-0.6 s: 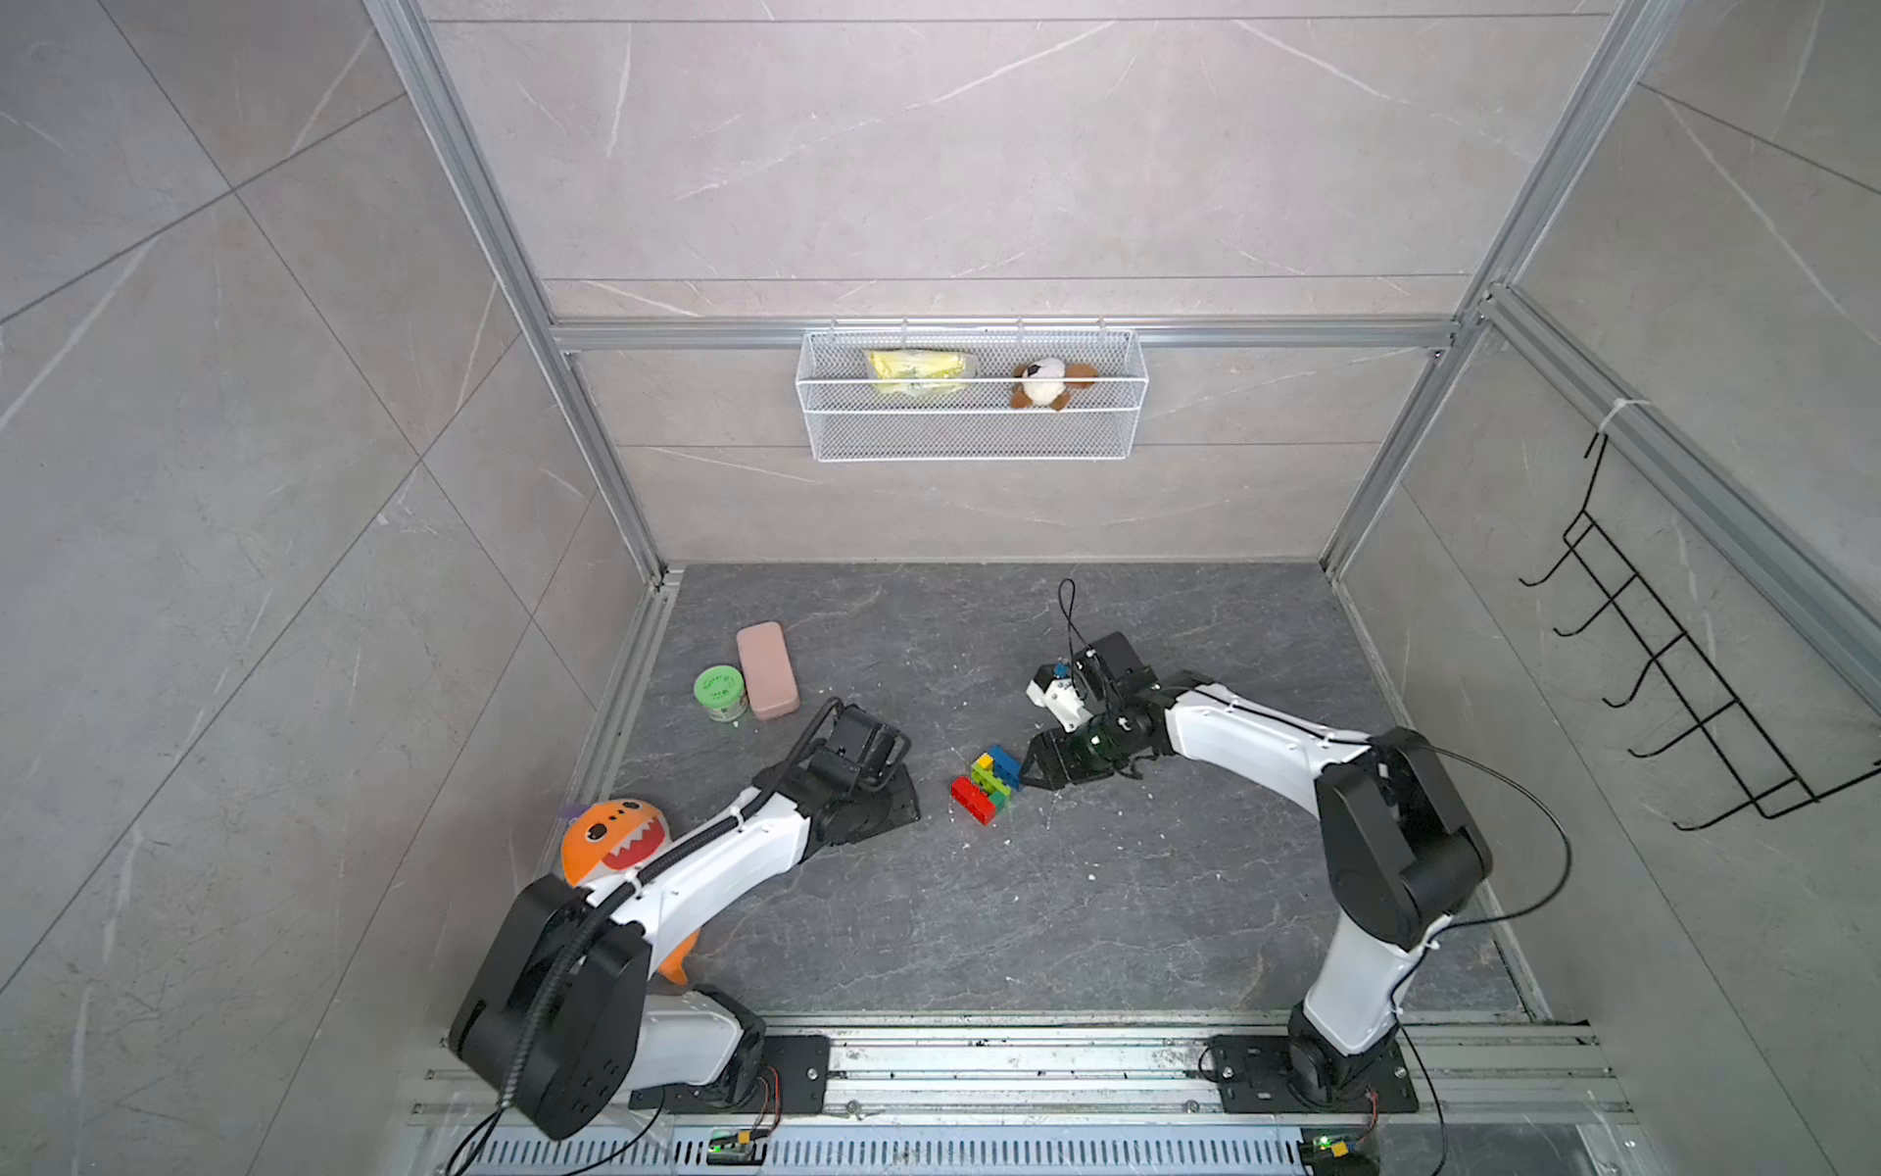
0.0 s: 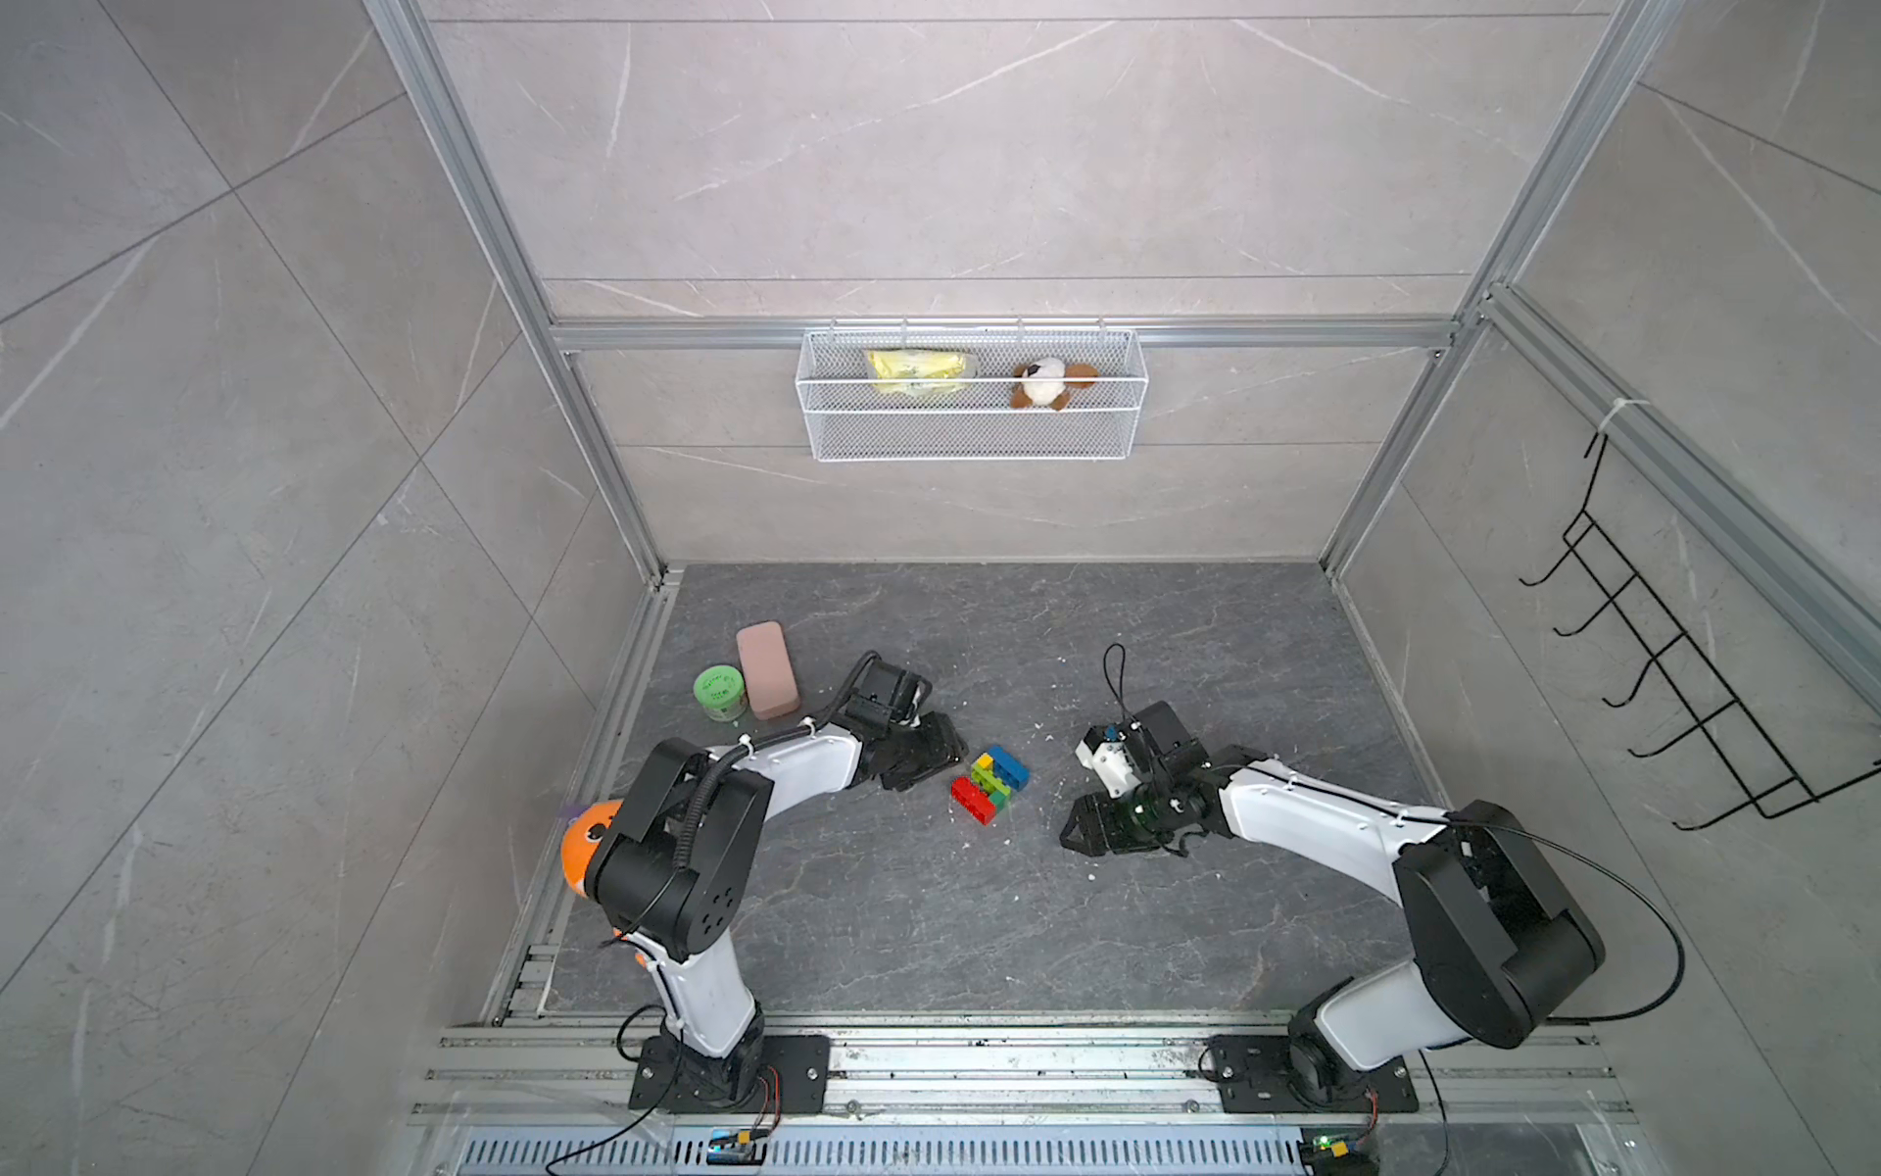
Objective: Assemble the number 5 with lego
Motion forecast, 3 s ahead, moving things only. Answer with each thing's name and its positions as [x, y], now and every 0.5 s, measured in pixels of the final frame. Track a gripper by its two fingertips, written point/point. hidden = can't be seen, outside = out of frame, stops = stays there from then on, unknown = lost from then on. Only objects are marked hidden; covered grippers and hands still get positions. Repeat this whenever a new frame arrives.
robot's left gripper: [940, 762]/[971, 747] [957, 782]/[986, 766] [981, 802]/[1011, 787] [982, 802]/[1015, 786] [895, 767]/[960, 751] [797, 718]/[870, 714] [724, 730]/[796, 723]
robot's right gripper: [1062, 842]/[1094, 839] [1057, 834]/[1089, 831] [1057, 833]/[1088, 831] [1058, 833]/[1090, 830] [1057, 794]/[1117, 784] [1131, 722]/[1207, 709] [1187, 747]/[1262, 741]

